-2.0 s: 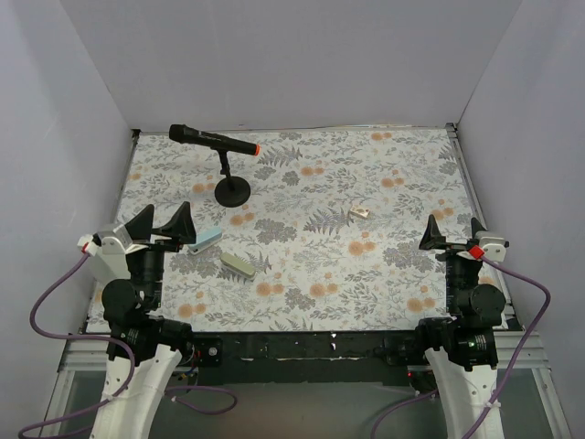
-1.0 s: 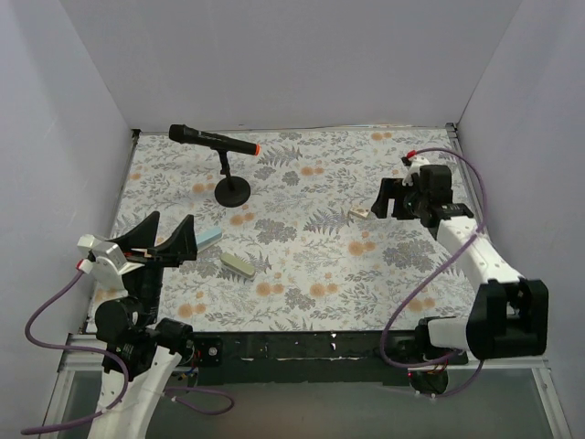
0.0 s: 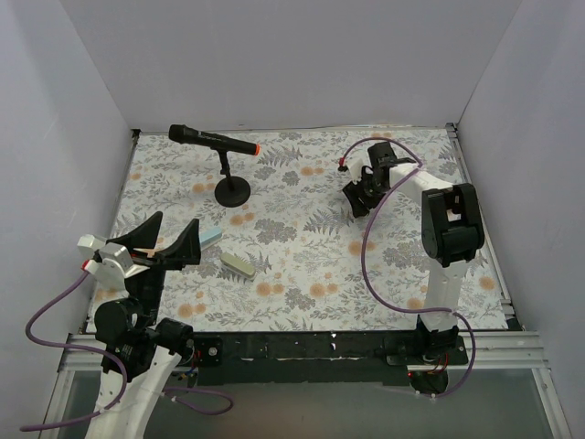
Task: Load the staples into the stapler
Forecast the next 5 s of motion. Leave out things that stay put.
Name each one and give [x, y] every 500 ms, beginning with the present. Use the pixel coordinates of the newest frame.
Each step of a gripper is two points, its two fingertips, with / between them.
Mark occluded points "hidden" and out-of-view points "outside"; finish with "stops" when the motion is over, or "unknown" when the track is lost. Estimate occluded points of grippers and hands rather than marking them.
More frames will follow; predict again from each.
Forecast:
robot's left gripper: [161, 211]/[196, 217] [164, 211]/[199, 219] [173, 209]/[207, 217] [212, 201]/[242, 210] [269, 213]/[287, 238] [297, 245]/[301, 271] [302, 259]/[304, 281] [307, 263]/[309, 278] [310, 267]/[311, 276] stops
robot's right gripper: [354, 216]/[364, 206] [343, 227]/[348, 220] [309, 269]/[312, 261] [307, 273]/[316, 247] [334, 257]/[356, 253] [329, 260]/[343, 262] [325, 263]/[332, 264] [323, 268]/[327, 269] [319, 268]/[323, 269] stops

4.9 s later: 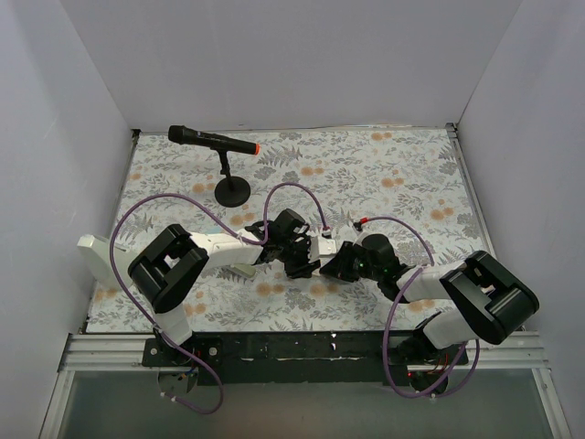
inner tray of staples: hidden hidden [319, 268] [323, 267] [329, 266] [335, 265] [340, 264] stops
robot's left gripper: [310, 268]/[311, 276] [310, 268]/[311, 276] [310, 266]/[311, 276] [311, 266]/[312, 276] [310, 266]/[312, 275] [310, 264]/[312, 273] [311, 262]/[314, 275] [309, 240]/[317, 266] [250, 225]/[284, 221] [224, 276]/[253, 258] [229, 280]/[254, 265]
robot's right gripper: [321, 269]/[322, 269] [322, 268]/[322, 268] [323, 267]/[323, 267] [332, 265]/[332, 265] [340, 264]/[340, 264] [347, 262]/[347, 262] [351, 262]/[351, 262] [349, 260]/[359, 259] [341, 247]/[367, 241] [339, 253]/[364, 245] [341, 259]/[363, 249]

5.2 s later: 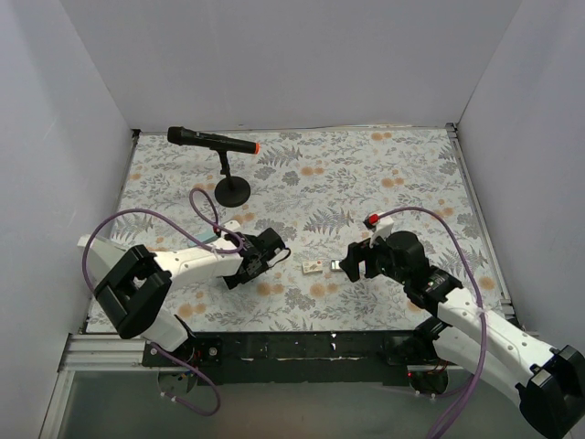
olive green stapler: hidden hidden [277, 238] [308, 249] [313, 257] stops
robot's left gripper: [233, 278]/[252, 268] [241, 272]/[250, 267] [273, 242]/[283, 244] [302, 255]/[304, 266] [308, 263]/[307, 275] [308, 261]/[308, 273] [308, 261]/[308, 273] [310, 261]/[309, 273] [309, 239]/[310, 280] [324, 232]/[324, 263] [325, 245]/[324, 264]
robot's right gripper: [340, 262]/[362, 251] [339, 263]/[360, 251] [323, 267]/[337, 250] [323, 268]/[331, 239] [328, 273]/[330, 245] [331, 270]/[332, 245] [331, 266]/[332, 244] [331, 261]/[332, 248] stops

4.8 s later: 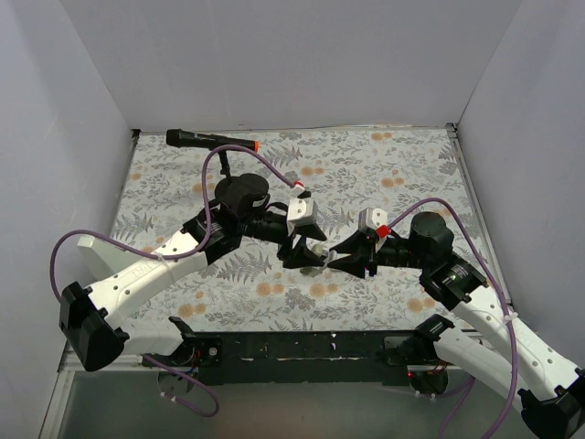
olive green stapler: [317, 257] [317, 256] [312, 248] [308, 236] [308, 233] [306, 242] [304, 250] [306, 249] [307, 248] [306, 246] [301, 226]
black microphone with orange tip: [212, 142] [212, 142] [212, 142] [211, 142] [211, 142] [211, 143] [210, 143] [209, 144] [208, 146] [206, 158] [206, 158]
robot's left gripper: [326, 241]/[325, 264] [325, 249]/[324, 259] [296, 227]/[296, 237] [266, 217]/[267, 224] [238, 192]/[240, 195] [254, 193]/[270, 210] [301, 218]/[303, 251] [307, 238]/[307, 259] [308, 248]/[308, 256] [305, 245]/[304, 253] [294, 227]/[295, 234]
robot's right gripper: [327, 262]/[329, 251] [327, 262]/[328, 251] [331, 252]/[333, 241] [336, 246]/[340, 235] [338, 244]/[343, 234] [329, 246]/[333, 237] [325, 253]/[328, 242] [325, 252]/[328, 242] [325, 252]/[328, 241] [324, 252]/[334, 229] [337, 243]/[353, 222]

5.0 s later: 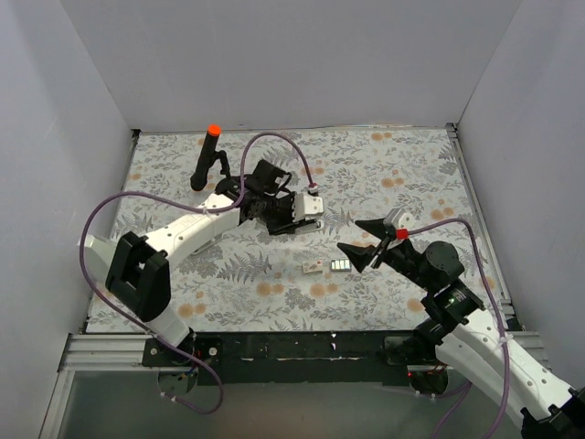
robot's left gripper: [294, 225]/[295, 232] [298, 224]/[298, 230] [301, 234]/[300, 241] [301, 225]/[300, 242] [301, 181]/[311, 213] [204, 182]/[238, 193] [177, 227]/[207, 216] [187, 235]/[214, 223] [200, 244]/[224, 230] [215, 251]/[235, 233] [200, 225]/[224, 213]
robot's right gripper: [338, 242]/[355, 222] [353, 243]/[373, 225] [353, 245]/[373, 228] [353, 245]/[373, 228] [353, 246]/[373, 228] [352, 248]/[371, 229] stops

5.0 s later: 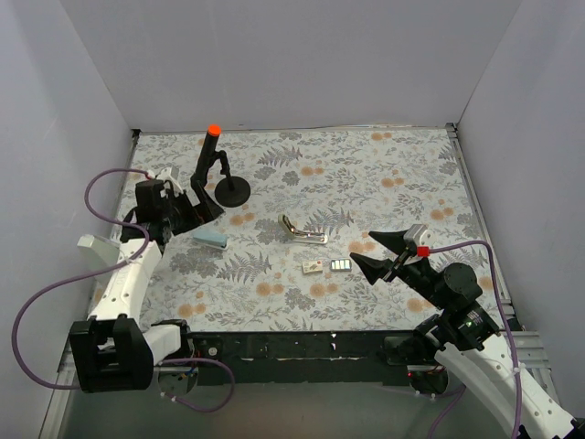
light blue stapler: [210, 239] hidden hidden hidden [209, 241] [209, 240] [208, 240] [210, 240] [215, 231] [236, 223] [264, 229]
robot's left gripper: [197, 220]/[222, 209] [205, 221]/[234, 236] [209, 229]/[228, 252] [209, 228]/[222, 249] [211, 220]/[224, 236] [214, 224]/[226, 234] [214, 225]/[224, 234] [216, 229]/[223, 235] [220, 222]/[228, 228] [233, 205]/[240, 212] [269, 220]/[271, 229]
robot's right gripper: [351, 252]/[368, 233] [348, 256]/[364, 235] [347, 259]/[363, 237] [347, 259]/[363, 237] [347, 259]/[363, 237] [347, 259]/[363, 237] [347, 259]/[363, 237] [347, 259]/[363, 237] [345, 260]/[360, 238] [331, 266]/[340, 242] [306, 260]/[308, 234]

